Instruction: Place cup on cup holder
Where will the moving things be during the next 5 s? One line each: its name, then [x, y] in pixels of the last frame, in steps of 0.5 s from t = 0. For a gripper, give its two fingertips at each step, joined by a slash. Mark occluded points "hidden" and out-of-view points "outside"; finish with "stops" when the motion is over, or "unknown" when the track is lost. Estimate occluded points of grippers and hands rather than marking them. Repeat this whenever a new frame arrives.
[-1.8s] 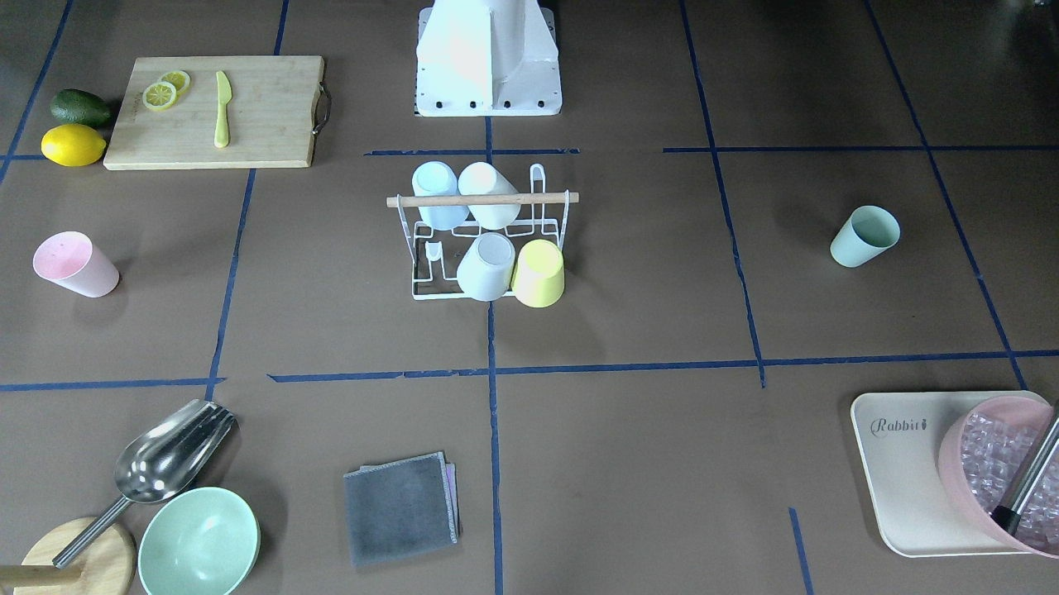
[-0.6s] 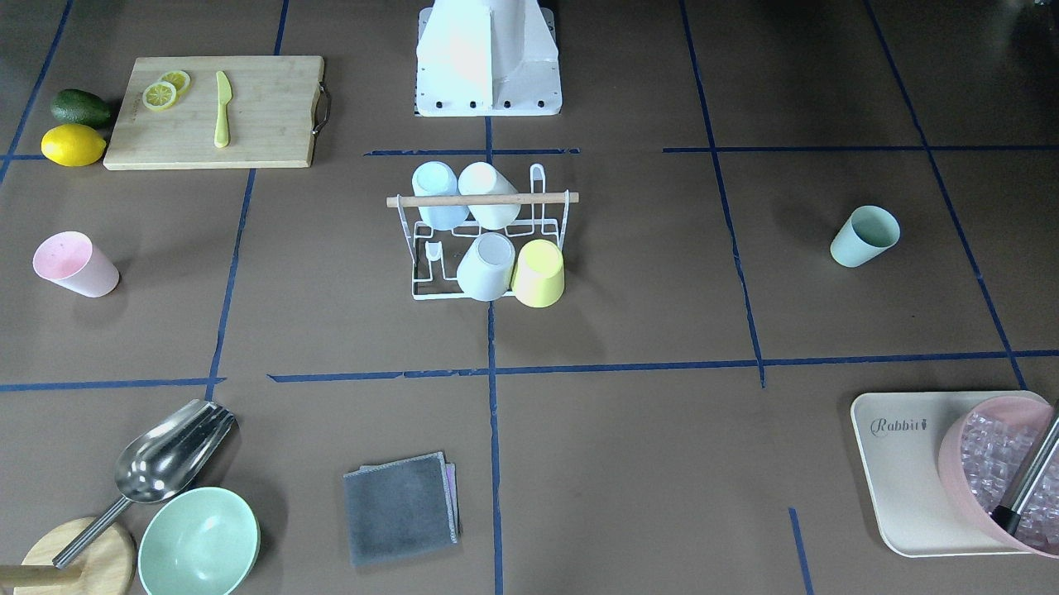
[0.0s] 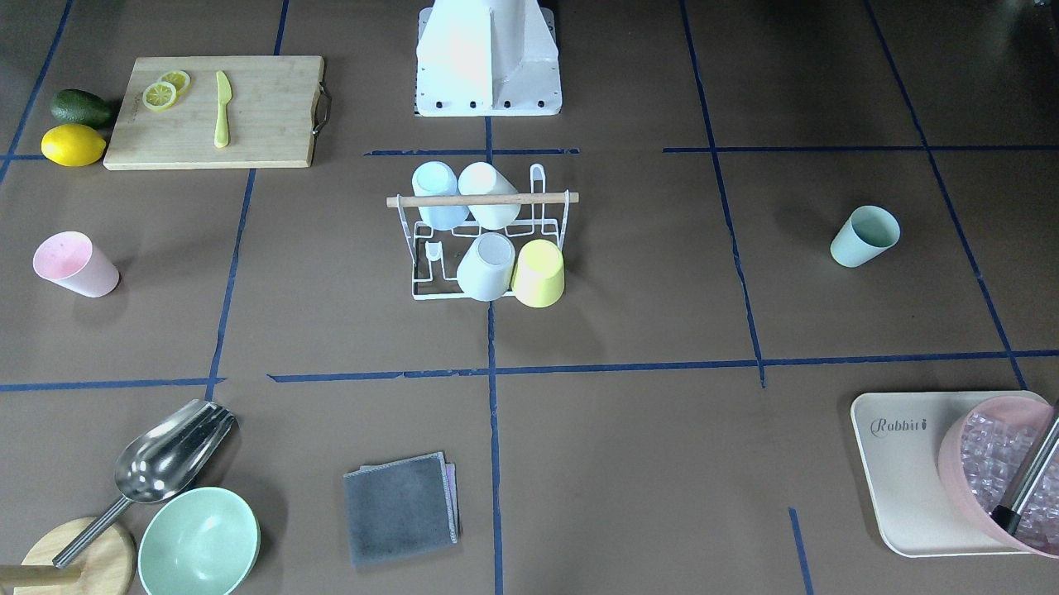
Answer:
robot's left gripper: outside outside outside [1047, 260]/[971, 236] [961, 273]/[895, 246] [897, 271]/[838, 246] [887, 272]/[831, 250] [905, 276]/[847, 255] [883, 271]/[828, 251] [883, 267]/[828, 248] [883, 252]/[828, 235]
robot's right gripper: outside outside outside outside outside outside [44, 300]/outside [88, 257]/[10, 291] [116, 245]/[49, 279] [133, 250]/[74, 288] [130, 246]/[74, 286]

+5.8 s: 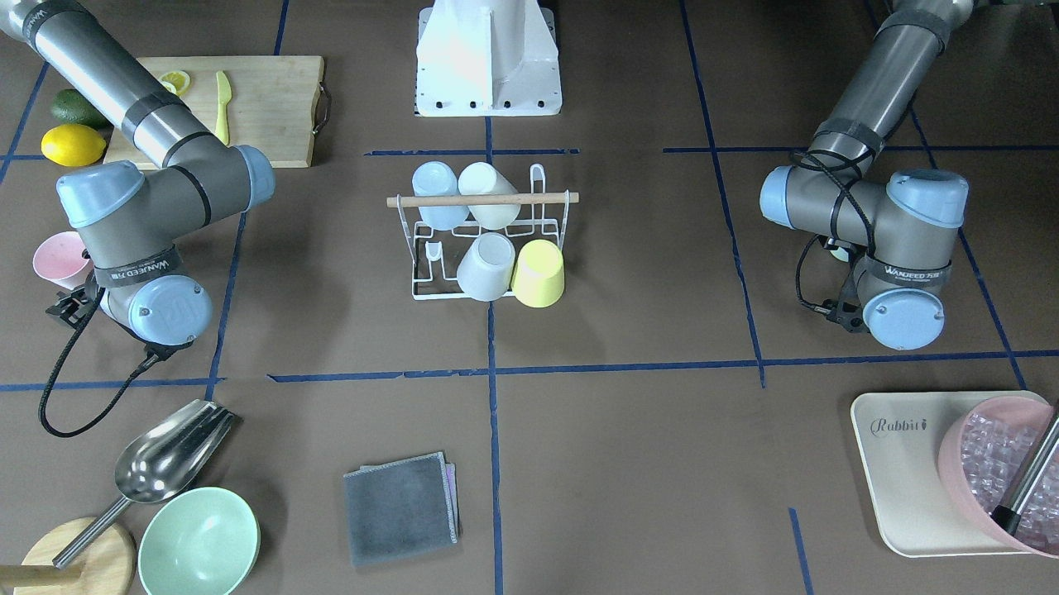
pink cup: [76, 264] [74, 265] [71, 266] [69, 266] [67, 266] [66, 266] [66, 265] [86, 280] [111, 300] [192, 316] [270, 296]
mint green cup: [864, 236] [864, 236] [863, 237] [842, 265] [820, 293] [774, 310] [700, 315] [643, 256] [589, 180] [557, 112] [546, 107]
robot's left gripper: [891, 239]/[836, 223] [894, 237]/[840, 222] [888, 235]/[849, 223] [902, 244]/[860, 229] [870, 277]/[827, 254] [797, 336]/[759, 301] [716, 349]/[687, 306] [658, 310]/[631, 265] [599, 214]/[577, 174] [549, 131]/[528, 101] [552, 126]/[524, 97]
robot's right gripper: [121, 255]/[68, 296] [113, 256]/[60, 296] [100, 254]/[50, 297] [92, 251]/[44, 296] [88, 245]/[41, 290] [86, 242]/[38, 287] [86, 240]/[40, 283] [86, 239]/[49, 273] [124, 270]/[89, 305] [202, 298]/[170, 338] [292, 282]/[265, 328]

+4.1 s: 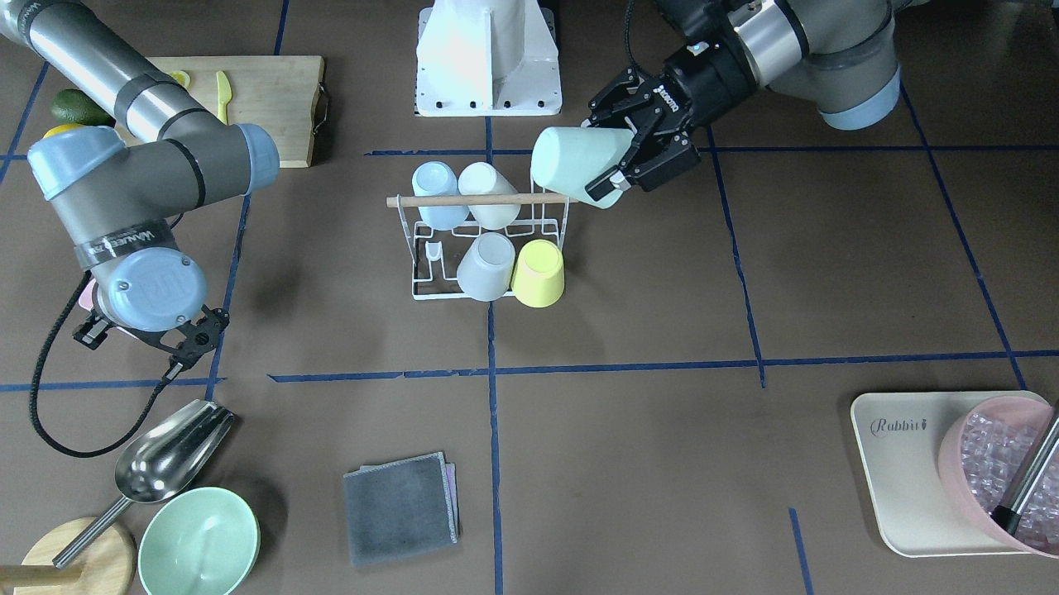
pink cup: [116, 304] [210, 319] [284, 289] [355, 252] [392, 234] [409, 228] [425, 221] [436, 218] stops
mint green cup: [579, 165] [551, 99] [545, 111] [542, 135] [543, 147] [546, 152] [549, 158] [551, 165] [550, 175] stops
robot's left gripper: [585, 196]/[564, 159] [549, 122]/[526, 92] [553, 135]/[525, 106] [548, 160]/[520, 131] [540, 175]/[512, 147] [541, 179]/[514, 151] [552, 187]/[525, 159] [564, 190]/[526, 153] [567, 189]/[527, 151] [586, 186]/[539, 148] [608, 197]/[552, 161]
robot's right gripper: [135, 281]/[101, 317] [218, 296]/[186, 337] [307, 276]/[281, 323] [360, 251]/[338, 301] [435, 195]/[414, 242] [450, 200]/[428, 242] [455, 207]/[431, 248] [457, 216]/[432, 256] [464, 212]/[440, 252] stops

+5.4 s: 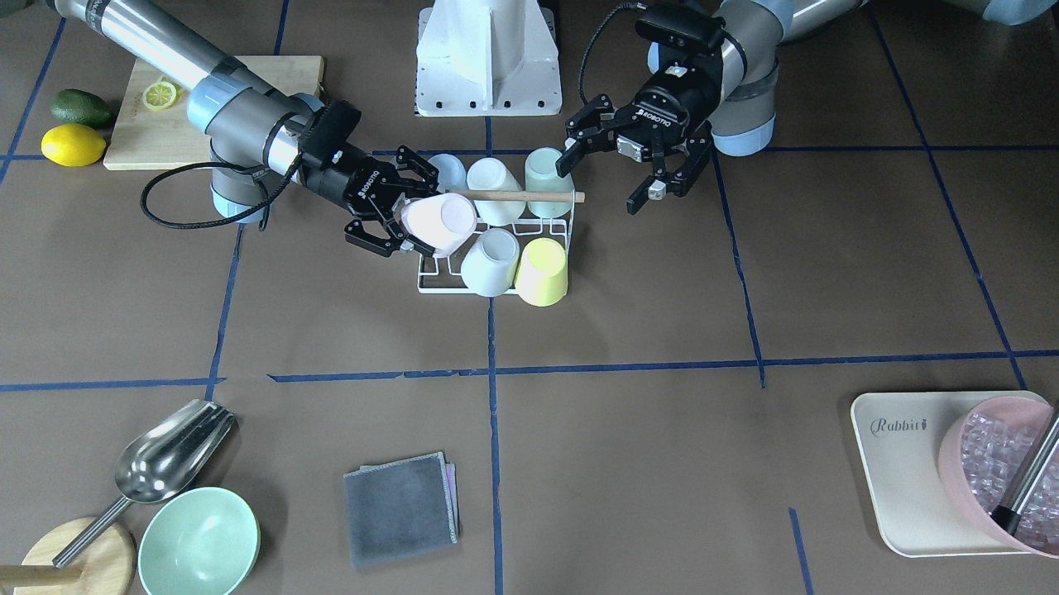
pink cup: [439, 223] [436, 238] [434, 254] stops
robot's left gripper: [624, 209]/[558, 175] [691, 254]/[612, 216] [812, 319]/[727, 276] [927, 278]/[841, 246] [1022, 263]/[945, 248] outside/[997, 231] outside/[1057, 209] outside outside outside outside
robot's right gripper: [461, 215]/[437, 254] [460, 205]/[427, 259] [444, 211]/[406, 270] [318, 248]/[267, 303] [70, 284]/[4, 319] outside outside outside outside outside outside

